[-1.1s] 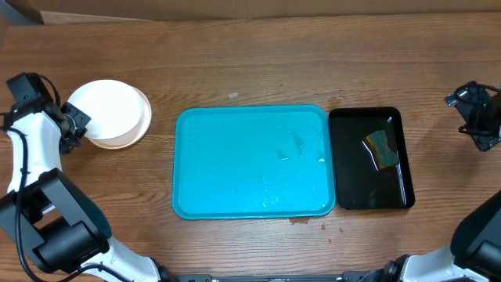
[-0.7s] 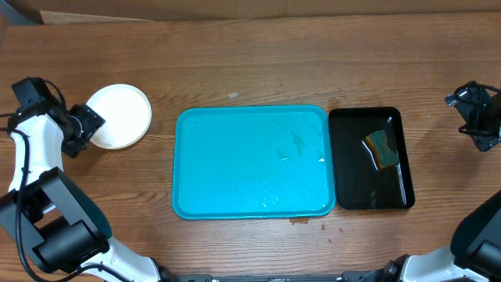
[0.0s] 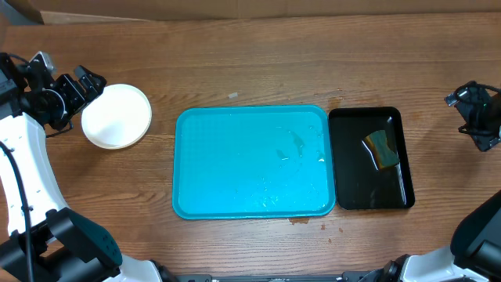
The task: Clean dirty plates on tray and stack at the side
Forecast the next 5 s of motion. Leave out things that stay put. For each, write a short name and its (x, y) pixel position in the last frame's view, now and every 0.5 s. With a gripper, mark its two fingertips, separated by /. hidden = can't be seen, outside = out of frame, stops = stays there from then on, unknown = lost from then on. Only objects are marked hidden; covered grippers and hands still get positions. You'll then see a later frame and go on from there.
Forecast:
robot's left gripper: (79, 105)/(105, 81) (79, 105)/(105, 80) (80, 104)/(105, 80) (80, 104)/(105, 80) (80, 104)/(105, 80) (80, 104)/(105, 80) (80, 104)/(105, 80) (80, 104)/(105, 80) (80, 104)/(105, 80) (80, 104)/(106, 80) (111, 75)/(149, 64)
robot's right gripper: (450, 101)/(474, 133) (450, 101)/(474, 133) (413, 70)/(446, 97) (427, 91)/(481, 88) (409, 142)/(458, 139) (391, 149)/(434, 148) (368, 159)/(409, 157) stops

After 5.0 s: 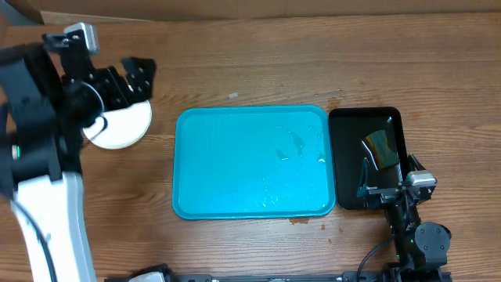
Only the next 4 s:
robot's left gripper: (114, 74)/(153, 64) (117, 114)/(169, 123) (130, 158)/(180, 170) (117, 152)/(171, 163) (128, 154)/(172, 155) (139, 165)/(181, 165) stops

